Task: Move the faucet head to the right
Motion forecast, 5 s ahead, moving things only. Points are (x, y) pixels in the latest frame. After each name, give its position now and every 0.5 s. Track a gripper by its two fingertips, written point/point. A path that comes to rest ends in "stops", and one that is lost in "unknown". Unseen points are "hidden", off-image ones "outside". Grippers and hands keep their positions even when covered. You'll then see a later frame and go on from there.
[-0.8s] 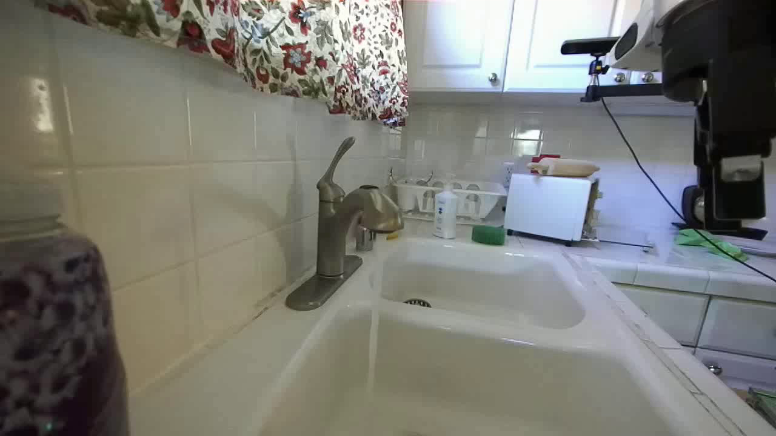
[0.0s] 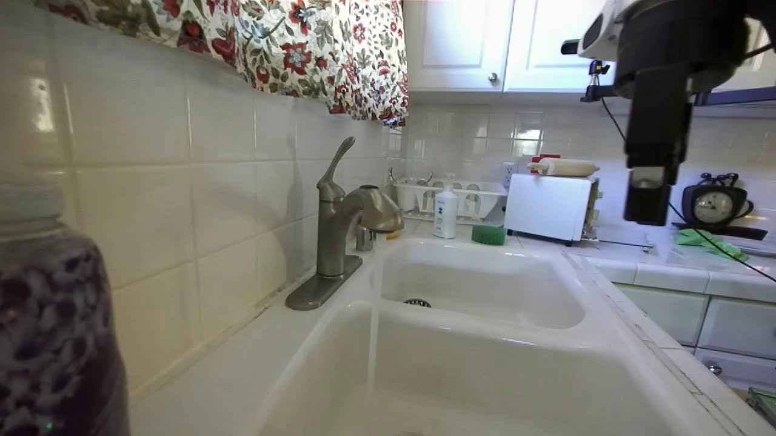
brushed metal faucet spout: (367, 211) (367, 211) (367, 211) (367, 211) (367, 211) (370, 211) (378, 210) (394, 206) (404, 201) (402, 199) (398, 197)
gripper: (648, 225)/(637, 222) (490, 197)/(456, 198) (378, 185)/(365, 184) (340, 193)/(339, 193) (354, 200)/(354, 200) (365, 202)/(364, 202) (370, 204)/(370, 204) (413, 208)/(413, 208) (446, 202)/(446, 202) (448, 199)/(447, 199) (441, 196)/(441, 196)

